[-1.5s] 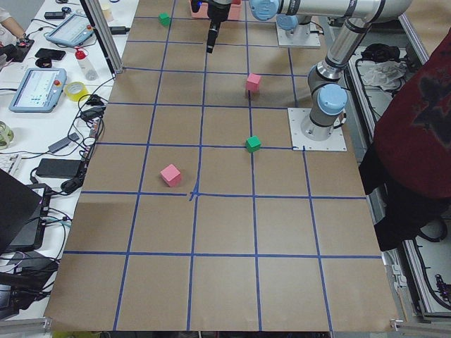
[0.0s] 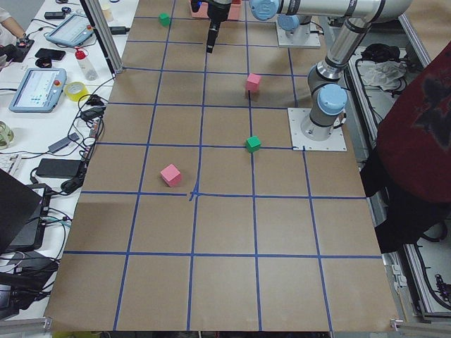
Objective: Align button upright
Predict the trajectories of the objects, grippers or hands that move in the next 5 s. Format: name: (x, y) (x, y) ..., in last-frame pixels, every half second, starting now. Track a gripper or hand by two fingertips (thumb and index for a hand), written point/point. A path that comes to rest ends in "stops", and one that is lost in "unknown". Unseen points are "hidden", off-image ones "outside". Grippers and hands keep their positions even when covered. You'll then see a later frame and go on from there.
black push button with yellow cap: hidden hidden hidden hidden hidden hidden hidden (184, 36) (185, 51) (187, 66) (189, 71)
robot's right gripper: outside (219, 4)/outside (220, 7)/(223, 1) (222, 4)/(224, 1) outside outside (197, 8)/(199, 4) (188, 41)/(190, 37) (188, 59)/(189, 55) (192, 69)/(193, 66) (195, 72)/(196, 68)

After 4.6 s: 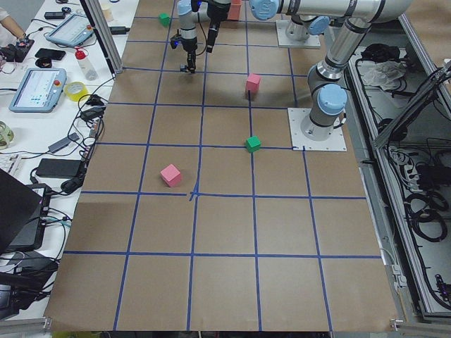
robot's left gripper: (209, 53)/(212, 40) (208, 54)/(212, 41) (206, 57)/(210, 44) (214, 60)/(213, 46) (213, 61)/(212, 48) (207, 68)/(206, 55) (202, 73)/(203, 61) (197, 76)/(199, 65) (195, 76)/(197, 66) (195, 75)/(197, 69) (195, 75)/(196, 70)
robot's right gripper: (192, 70)/(193, 67) (195, 72)/(196, 68) (193, 68)/(197, 59) (197, 37)/(199, 27) (211, 0)/outside outside outside outside stops

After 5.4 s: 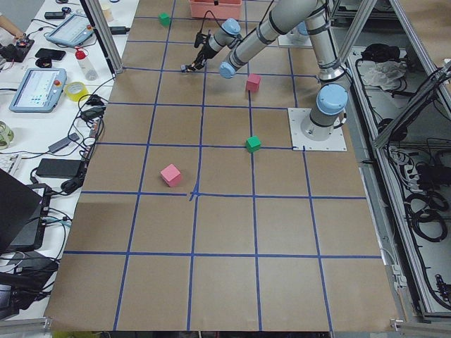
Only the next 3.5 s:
black push button with yellow cap: (188, 68) (196, 67) (204, 66) stops
person's hand: (25, 37)/(25, 41) (32, 22)/(33, 26) (38, 8)/(40, 11) outside outside outside outside outside
robot's left gripper: (193, 70)/(194, 65) (199, 64)/(199, 58) (210, 63)/(208, 57) (212, 62)/(208, 56) (212, 64)/(205, 53) (210, 58)/(204, 44) (221, 50)/(218, 36) (214, 55)/(214, 42)
robot's right gripper: (219, 3)/outside (220, 3)/outside (220, 3)/outside (220, 3)/outside (218, 2)/outside (216, 1)/outside outside outside

